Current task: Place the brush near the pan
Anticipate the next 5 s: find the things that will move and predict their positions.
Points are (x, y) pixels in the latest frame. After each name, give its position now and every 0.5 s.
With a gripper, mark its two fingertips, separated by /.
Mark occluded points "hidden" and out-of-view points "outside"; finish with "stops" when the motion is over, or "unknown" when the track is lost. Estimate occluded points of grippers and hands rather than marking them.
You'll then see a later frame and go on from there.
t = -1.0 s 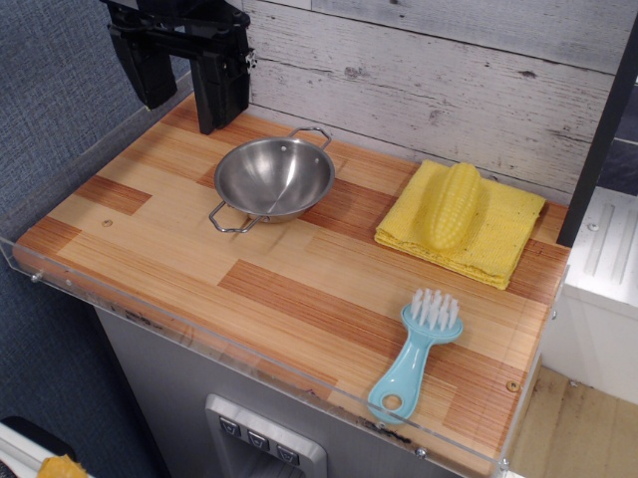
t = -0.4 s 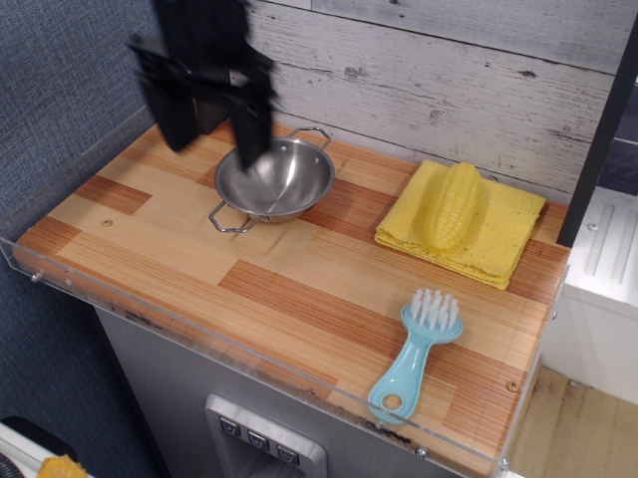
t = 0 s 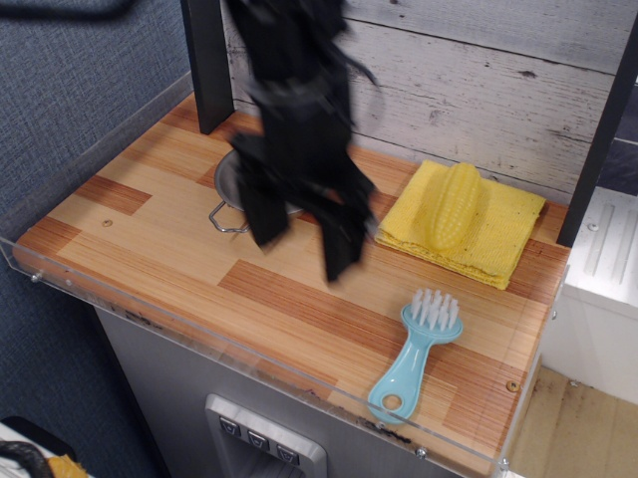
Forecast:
light blue brush: (416, 353) (416, 353) (416, 353) (415, 346) (416, 336) (354, 253) (248, 131) (194, 112) (183, 134) (182, 168) (181, 175)
black robot gripper: (269, 241)/(337, 278) (333, 315)/(397, 367) (381, 327)/(444, 383) (385, 327)/(436, 368) (387, 321)/(435, 357) (329, 236)/(377, 267) (229, 122)/(274, 143) (180, 102)/(214, 123) (169, 123)/(201, 143) (170, 159)/(197, 179) (167, 170)/(196, 190)

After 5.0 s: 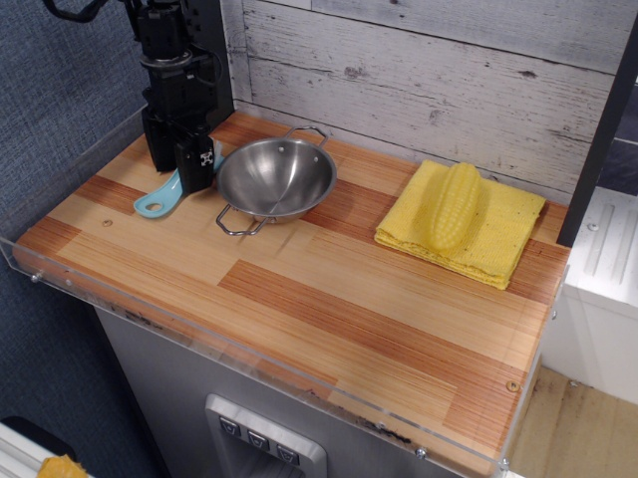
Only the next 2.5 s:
black robot gripper: (167, 170)/(196, 190) (125, 112)/(159, 135) (155, 105)/(210, 118) (172, 106)/(236, 129) (169, 104)/(239, 132) (163, 97)/(229, 128)

